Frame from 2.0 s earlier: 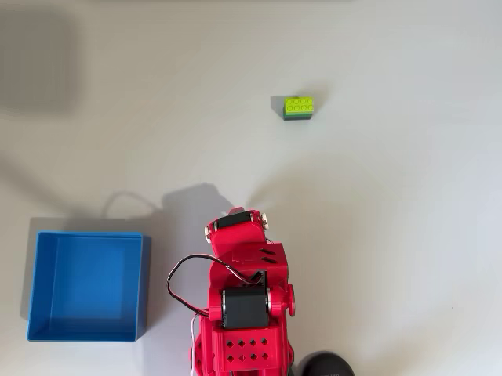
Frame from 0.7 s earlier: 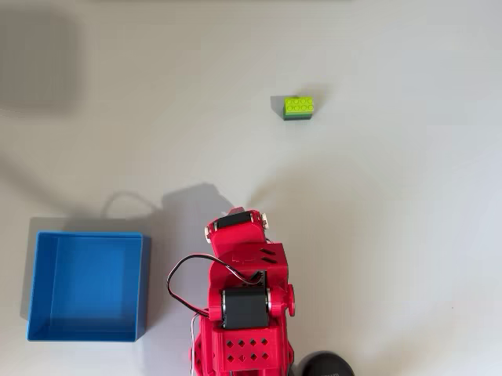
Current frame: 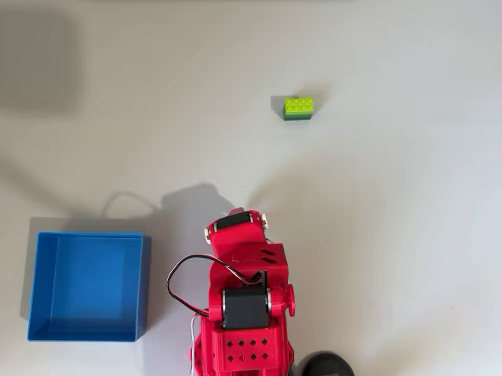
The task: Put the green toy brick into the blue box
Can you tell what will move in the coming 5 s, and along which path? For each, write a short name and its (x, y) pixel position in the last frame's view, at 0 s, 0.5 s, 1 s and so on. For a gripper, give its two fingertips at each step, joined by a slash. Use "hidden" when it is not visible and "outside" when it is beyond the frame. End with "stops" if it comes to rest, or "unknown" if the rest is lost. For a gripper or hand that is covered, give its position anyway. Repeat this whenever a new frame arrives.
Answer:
red gripper: (236, 210)/(238, 216) (236, 203)/(237, 210) (246, 173)/(247, 185) (282, 132)/(281, 159) (298, 87)/(296, 136) (302, 83)/(298, 126) (301, 90)/(298, 122) (300, 97)/(297, 118) (300, 101)/(298, 120) (277, 107)/(277, 127) (221, 159)/(227, 177)

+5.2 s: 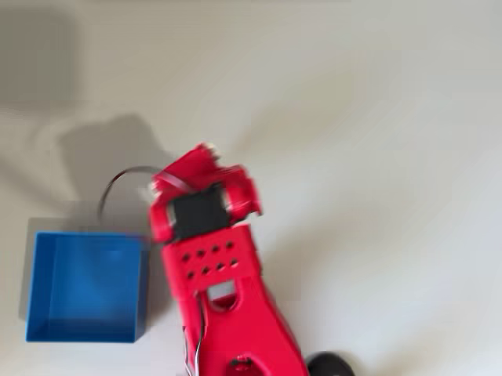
red gripper: (196, 184)/(205, 201) (127, 230)/(142, 243) (97, 261)/(115, 272) (94, 270)/(115, 281) (84, 266)/(115, 286) (64, 240)/(106, 269) (167, 145)/(185, 185) (222, 158)/(228, 183) (233, 196)/(236, 206) (233, 197)/(236, 206) (233, 194)/(235, 202)

